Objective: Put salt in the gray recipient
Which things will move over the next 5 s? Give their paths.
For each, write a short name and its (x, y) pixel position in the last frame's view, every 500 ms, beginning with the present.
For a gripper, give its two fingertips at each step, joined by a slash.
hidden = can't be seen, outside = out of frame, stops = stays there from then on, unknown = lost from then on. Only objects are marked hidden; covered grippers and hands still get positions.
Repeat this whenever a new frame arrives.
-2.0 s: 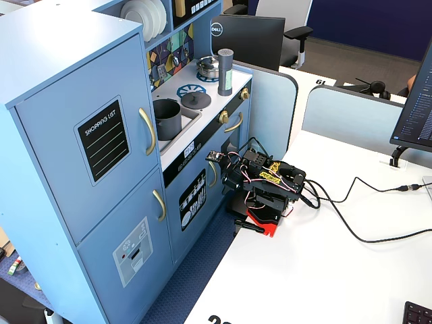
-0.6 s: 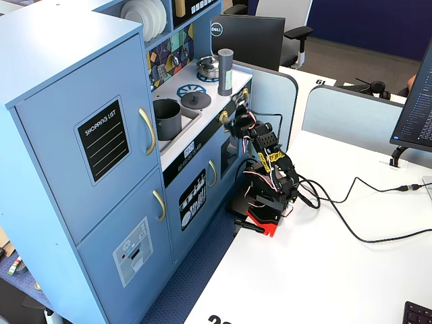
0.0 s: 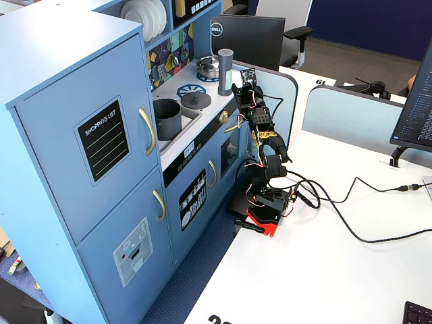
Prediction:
tall gray salt shaker: (225, 72) (225, 72) (225, 72) (225, 72) (223, 66) (197, 69) (171, 84) (160, 85) (155, 85) (152, 85) (151, 87)
black robot gripper: (233, 84)/(240, 86) (218, 80)/(238, 82) (210, 77)/(232, 75) (207, 72)/(229, 71) (211, 63)/(227, 64) (190, 63)/(201, 67) (161, 72)/(171, 86) (153, 72)/(157, 94) (151, 71)/(151, 95) (148, 72)/(149, 95) (147, 74)/(148, 97)

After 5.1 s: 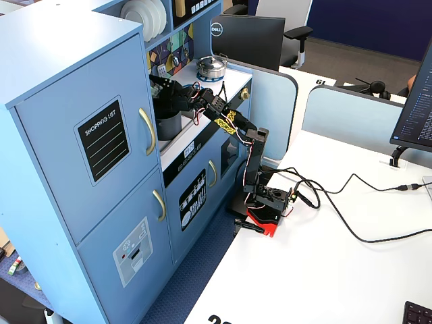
tall gray salt shaker: (151, 88) (174, 79) (198, 70) (221, 61) (223, 70) stops
black robot gripper: (146, 75)/(148, 98) (168, 69)/(174, 86) (189, 63)/(200, 73) (210, 57)/(226, 61) (213, 68)/(229, 68) (212, 70)/(228, 70) (210, 70)/(229, 70) (212, 76)/(232, 75) (223, 112)/(230, 111) (211, 164)/(214, 166) (217, 184)/(220, 185)

